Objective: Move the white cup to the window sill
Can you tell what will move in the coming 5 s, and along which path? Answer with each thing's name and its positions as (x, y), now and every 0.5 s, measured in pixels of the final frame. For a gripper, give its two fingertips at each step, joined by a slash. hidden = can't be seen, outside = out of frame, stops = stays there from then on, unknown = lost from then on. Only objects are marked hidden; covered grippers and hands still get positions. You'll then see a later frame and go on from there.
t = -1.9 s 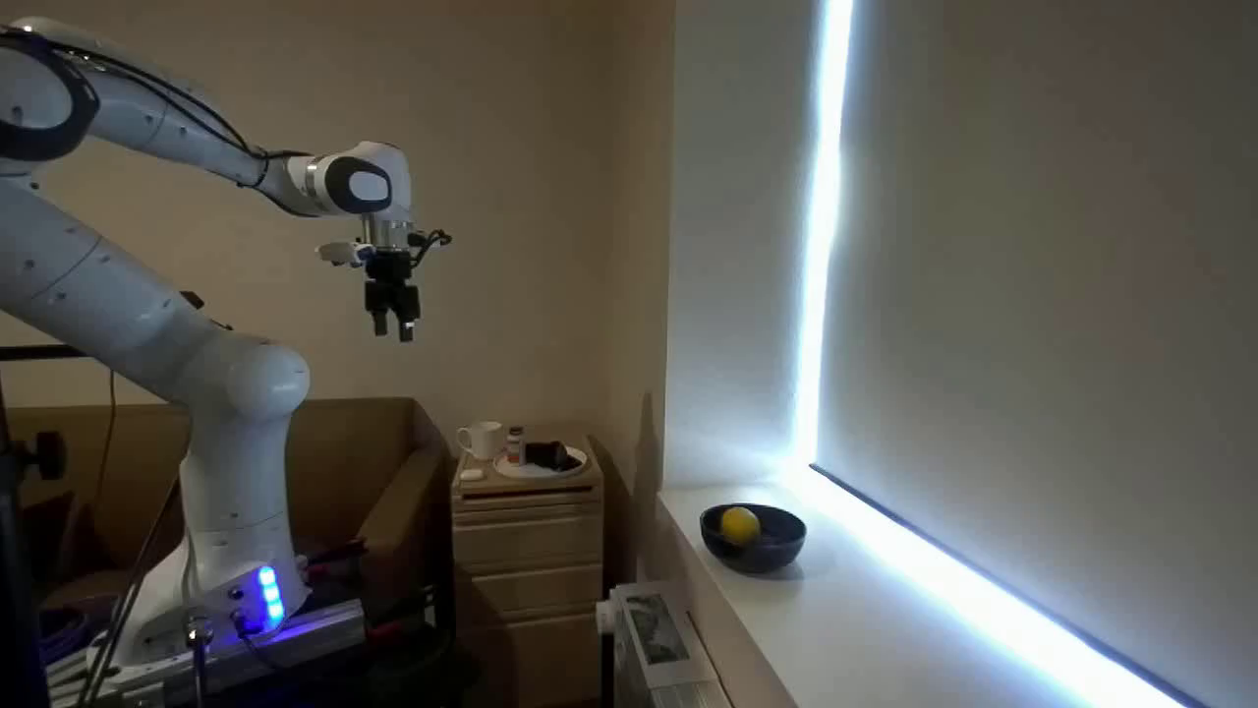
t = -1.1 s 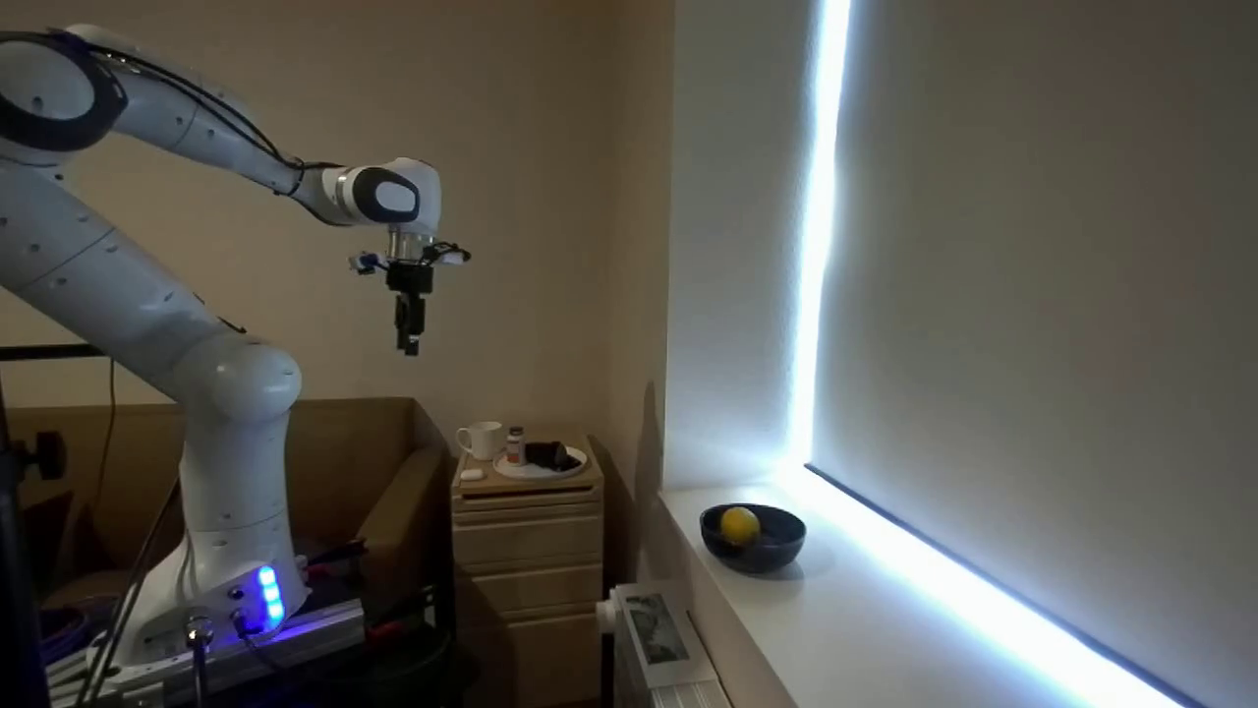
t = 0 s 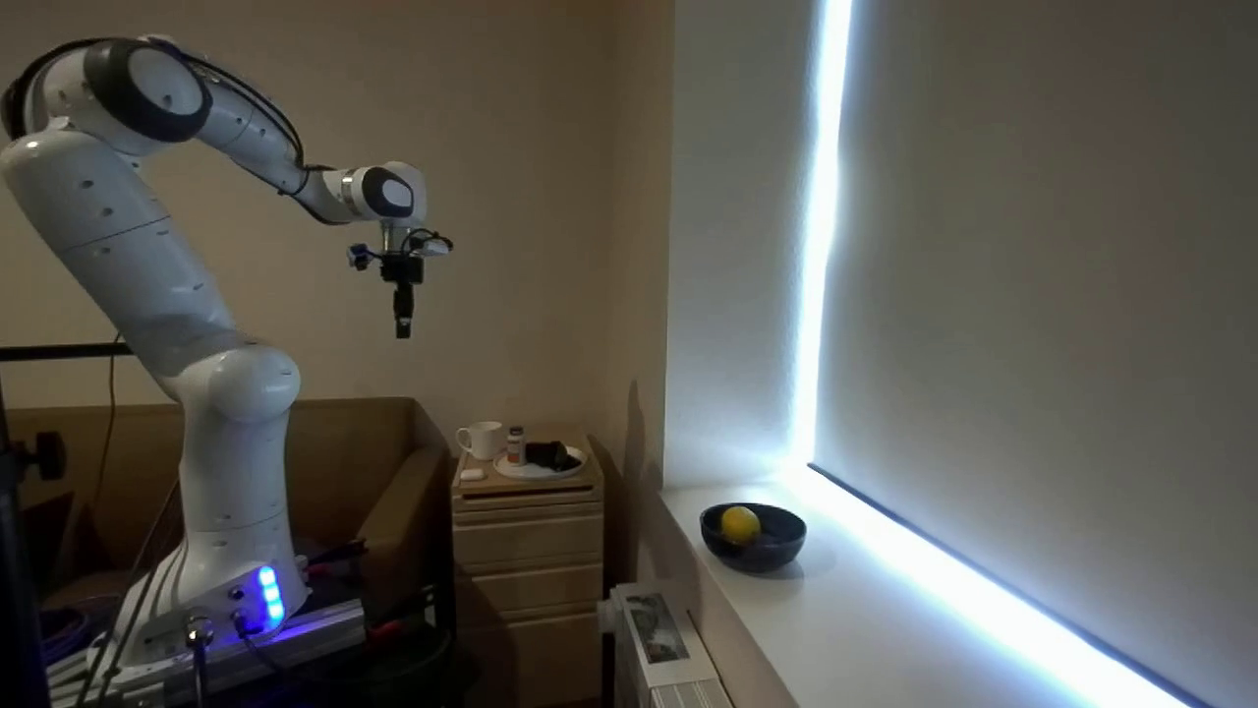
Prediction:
gripper: (408, 337)/(404, 338) (401, 334)/(399, 337) (419, 373)/(426, 368) (433, 390)/(443, 383) (442, 401)/(454, 390) (453, 410)/(466, 397) (466, 420)/(480, 406) (471, 438)/(487, 423) (468, 446)/(484, 431) (472, 448)/(483, 437) (479, 445)/(481, 442)

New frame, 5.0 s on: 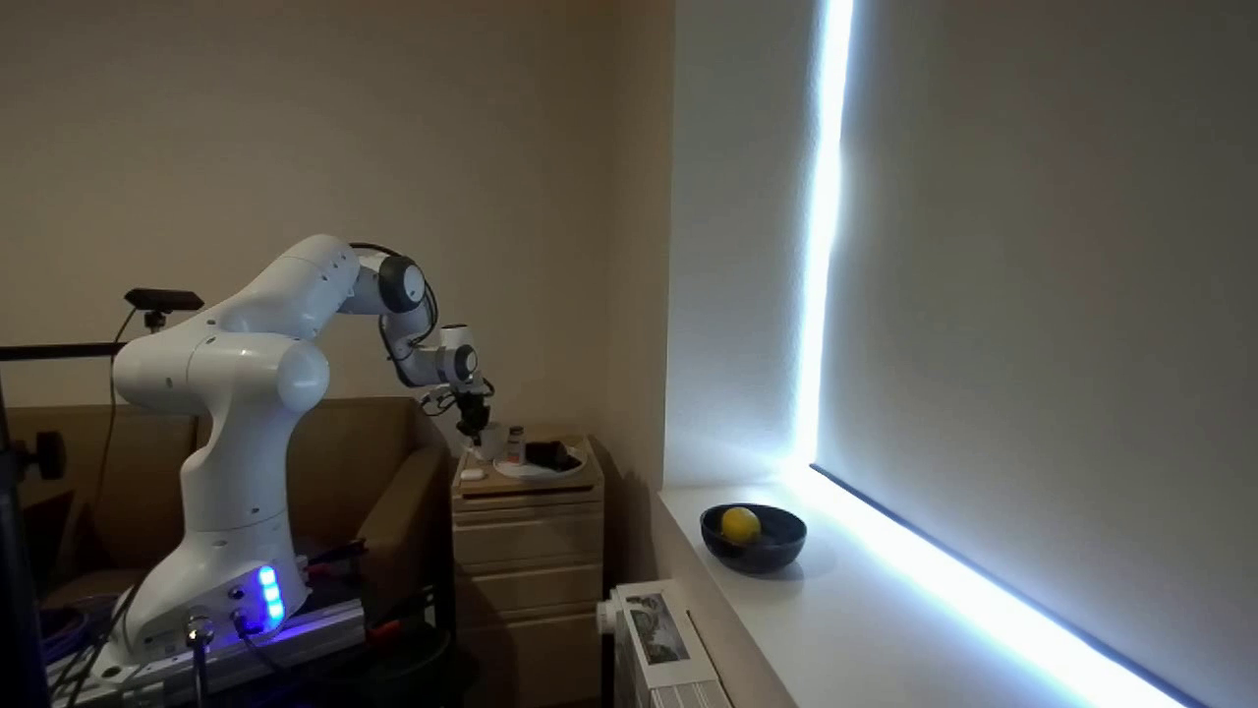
white cup: (485, 441) (489, 430) (499, 393) (510, 377) (538, 393) (583, 427) (617, 456) (623, 471) (639, 479) (670, 477) (689, 486)
gripper: (479, 445)/(481, 442) (482, 435)/(483, 434) (488, 388)/(489, 387) (510, 375)/(511, 374) (509, 387)/(511, 386) (577, 431)/(579, 431) (598, 454)/(600, 454) (601, 467)/(603, 468) (631, 475)/(633, 475) (672, 466)/(674, 466) (670, 476)/(672, 477)

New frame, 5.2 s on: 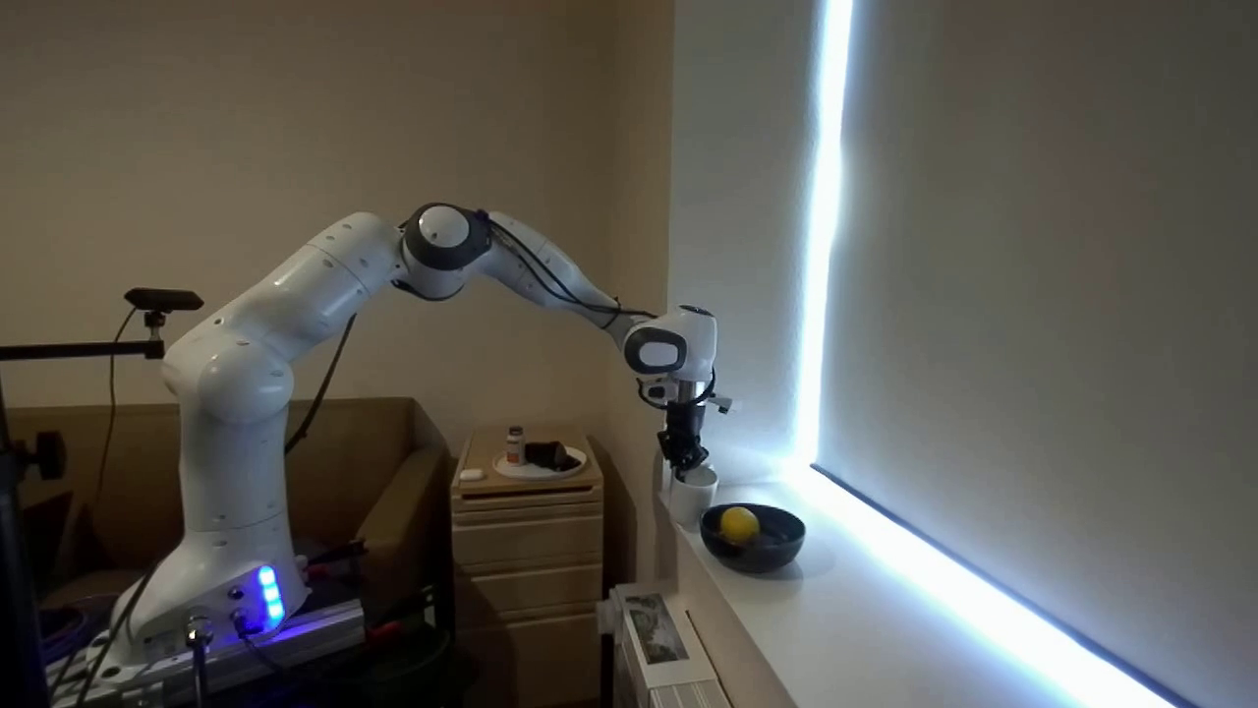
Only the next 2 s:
gripper: (677, 483)/(679, 484) (683, 486)/(685, 487) (691, 479)/(693, 480) (691, 488)/(693, 488) (688, 482)/(706, 488)

